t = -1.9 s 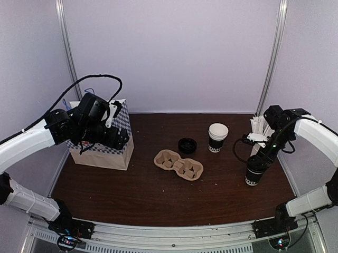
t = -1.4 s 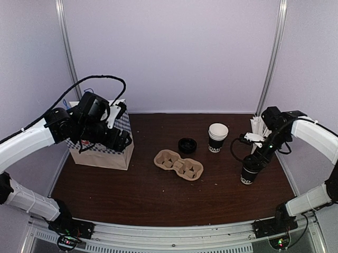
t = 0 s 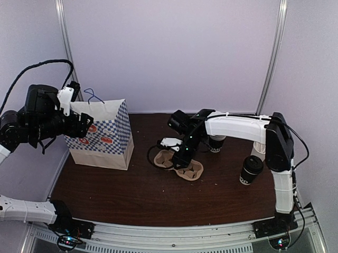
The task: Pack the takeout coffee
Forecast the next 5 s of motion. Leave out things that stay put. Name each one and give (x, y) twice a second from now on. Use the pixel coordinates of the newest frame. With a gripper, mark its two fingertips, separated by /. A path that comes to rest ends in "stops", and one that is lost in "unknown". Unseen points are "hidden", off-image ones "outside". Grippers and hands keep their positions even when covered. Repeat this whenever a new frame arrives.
blue checkered paper bag: (98, 134) (98, 134) (98, 134) (98, 134) (98, 134) (98, 134) (98, 134) (98, 134) (99, 134) (100, 138) (104, 146)
brown cardboard cup carrier: (178, 164) (178, 164) (178, 164) (178, 164) (179, 164) (183, 165) (200, 164) (209, 165) (209, 166) (207, 167) (206, 168)
robot's left gripper: (73, 114)/(93, 120) (74, 117)/(93, 123) (74, 119)/(93, 124) (74, 119)/(93, 125) (74, 120)/(94, 125) (75, 120)/(94, 126) (69, 92)/(89, 98) (57, 98)/(73, 99) (64, 115)/(75, 115) (74, 113)/(74, 113) (96, 120)/(96, 120)
robot's right gripper: (177, 168)/(181, 159) (175, 164)/(180, 157) (173, 168)/(178, 161) (175, 168)/(180, 161) (176, 165)/(181, 160) (177, 166)/(180, 161) (199, 160)/(202, 155) (207, 168)/(210, 163) (206, 169)/(208, 164) (206, 169)/(208, 163) (204, 171)/(206, 167)

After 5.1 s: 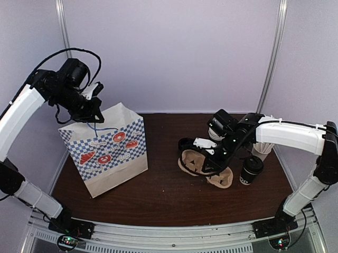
blue checkered paper bag: (106, 149) (109, 152) (109, 152) (109, 152) (113, 151) (132, 147) (158, 151) (174, 157) (179, 158) (178, 157) (175, 156)
brown cardboard cup carrier: (205, 169) (204, 169) (204, 169) (206, 166) (206, 161) (207, 126) (204, 82) hidden hidden hidden hidden
robot's left gripper: (103, 121)/(103, 121) (94, 106)/(113, 104) (77, 112)/(94, 118) (82, 123)/(91, 126) (96, 125)/(96, 125) (116, 123)/(116, 123) (144, 121)/(145, 121) (166, 131)/(166, 132) (164, 123)/(168, 129) (146, 103)/(155, 115) (160, 127)/(164, 131)
robot's right gripper: (203, 171)/(205, 166) (203, 171)/(205, 166) (203, 171)/(205, 167) (204, 168)/(206, 164) (204, 165)/(206, 160) (207, 122)/(209, 117) (196, 92)/(196, 85) (179, 120)/(178, 111) (189, 136)/(189, 127) (193, 155)/(192, 145) (197, 172)/(194, 162)

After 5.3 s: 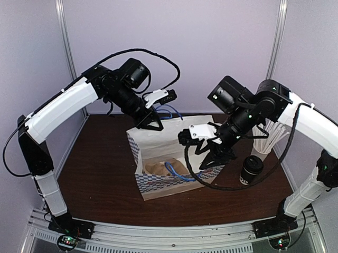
blue checkered paper bag: (173, 156) (163, 150) (166, 159) (164, 155) (159, 148) (156, 147) (156, 147) (158, 143) (163, 145) (165, 149) (165, 148)
brown cardboard cup carrier: (166, 171) (143, 151) (152, 166) (157, 168) hidden hidden hidden hidden hidden hidden hidden
robot's left gripper: (161, 129)/(161, 129) (145, 129)/(146, 129) (152, 143)/(153, 143) (146, 122)/(146, 122) (147, 121)/(157, 133) (127, 99)/(143, 113) (121, 112)/(131, 118) (137, 117)/(137, 117) (138, 107)/(138, 108) (124, 95)/(135, 104) (98, 108)/(115, 119)
robot's right gripper: (201, 168)/(197, 154) (213, 135)/(211, 121) (212, 154)/(208, 142) (214, 150)/(208, 136) (209, 153)/(202, 135) (183, 142)/(182, 125) (174, 141)/(173, 133) (171, 137)/(171, 137) (168, 130)/(167, 130) (195, 141)/(192, 123) (247, 154)/(250, 145)

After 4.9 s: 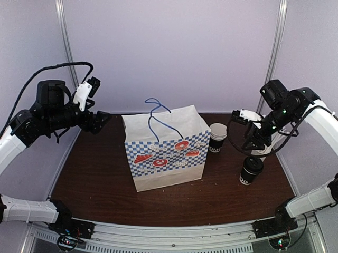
black lidded coffee cup: (251, 170) (251, 170) (251, 170) (251, 170) (251, 170) (251, 170) (252, 171) (251, 171) (250, 171) (249, 171) (244, 144)
robot's left gripper: (95, 104)/(112, 116) (100, 111)/(118, 120) (97, 114)/(116, 123) (95, 112)/(114, 121) (95, 112)/(114, 121) (96, 112)/(115, 121) (96, 112)/(115, 121) (97, 112)/(115, 122) (97, 112)/(115, 122) (98, 111)/(117, 121) (120, 86)/(135, 96)
robot's right gripper: (243, 149)/(245, 138) (254, 162)/(259, 154) (253, 167)/(260, 157) (251, 167)/(260, 156) (250, 165)/(260, 154) (249, 165)/(259, 156) (249, 165)/(259, 155) (250, 167)/(260, 157) (249, 168)/(259, 159) (250, 168)/(258, 160) (248, 141)/(255, 133)

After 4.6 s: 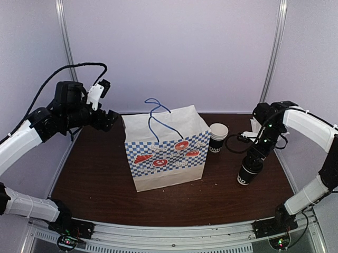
blue checkered paper bag: (165, 148) (165, 148) (166, 148) (167, 151) (172, 158) (178, 163) (176, 163) (181, 176) (183, 181) (180, 172) (178, 163)
brown cardboard cup carrier: hidden hidden hidden hidden (160, 171) (164, 175) (164, 174) (166, 178) (166, 180) (165, 176) (164, 173)
black lidded coffee cup: (249, 171) (241, 133) (224, 97) (183, 119) (179, 157) (187, 171) (186, 169) (196, 173) hidden hidden hidden
robot's left gripper: (101, 106)/(119, 116) (130, 90)/(143, 99) (149, 111)/(154, 115) (157, 118)/(157, 118) (165, 123)/(165, 123) (167, 133)/(167, 133) (169, 131)/(169, 131) (155, 109)/(166, 124) (141, 105)/(157, 120) (138, 117)/(152, 130) (141, 120)/(154, 133)
robot's right gripper: (249, 166)/(257, 158) (249, 129)/(255, 120) (237, 95)/(242, 84) (193, 119)/(195, 103) (191, 161)/(185, 139) (200, 178)/(191, 157) (199, 170)/(190, 149) (202, 187)/(193, 167) (204, 183)/(196, 163) (194, 181)/(187, 162) (189, 177)/(183, 159)

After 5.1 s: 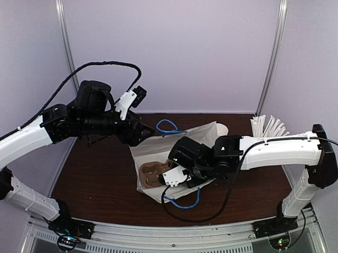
blue checkered paper bag: (177, 161) (172, 153) (169, 149) (169, 149) (170, 151) (170, 154) (170, 154) (170, 154) (170, 154) (173, 154) (173, 154)
robot's left gripper: (140, 119)/(154, 132) (135, 119)/(149, 131) (124, 117)/(137, 128) (120, 119)/(134, 131) (119, 123)/(133, 134) (117, 123)/(131, 134) (119, 124)/(133, 135) (119, 124)/(133, 135) (119, 125)/(133, 136) (119, 127)/(133, 138) (120, 123)/(134, 134)
robot's right gripper: (188, 176)/(182, 158) (185, 167)/(180, 150) (181, 158)/(178, 144) (180, 158)/(178, 144) (181, 157)/(180, 144) (183, 164)/(182, 149) (185, 163)/(183, 149) (185, 163)/(184, 149) (185, 163)/(184, 147) (184, 158)/(183, 137) (187, 151)/(186, 127)

